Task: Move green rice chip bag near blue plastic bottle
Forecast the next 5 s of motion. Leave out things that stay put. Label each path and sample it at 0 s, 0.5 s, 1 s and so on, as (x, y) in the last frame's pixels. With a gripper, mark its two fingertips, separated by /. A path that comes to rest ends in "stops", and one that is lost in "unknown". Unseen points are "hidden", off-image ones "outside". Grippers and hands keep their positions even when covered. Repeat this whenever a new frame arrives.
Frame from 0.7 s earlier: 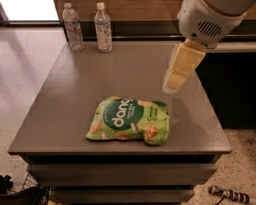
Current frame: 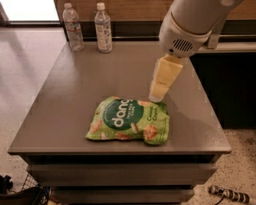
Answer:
green rice chip bag: (130, 121) (130, 121) (130, 121) (129, 121) (128, 121) (129, 120) (130, 116) (132, 111) (133, 107) (132, 94) (128, 65)
robot gripper with yellow fingers: (155, 100)/(158, 75) (142, 117)/(146, 90) (130, 134)/(134, 104) (121, 142)/(127, 113) (121, 138)/(125, 119) (121, 133)/(124, 122) (123, 128)/(125, 119) (124, 122)/(126, 116) (124, 118)/(126, 112) (123, 105)/(125, 100) (120, 76)/(122, 72)

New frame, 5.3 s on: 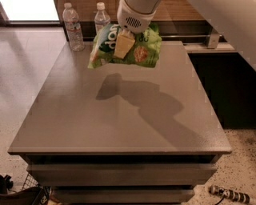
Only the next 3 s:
green rice chip bag: (126, 45) (132, 32) (139, 20) (140, 23) (137, 25) stops
robot gripper with yellow fingers: (118, 57)/(120, 53) (124, 43)/(126, 39) (130, 29)/(131, 26) (132, 32)/(133, 28) (129, 32)/(131, 28) stops

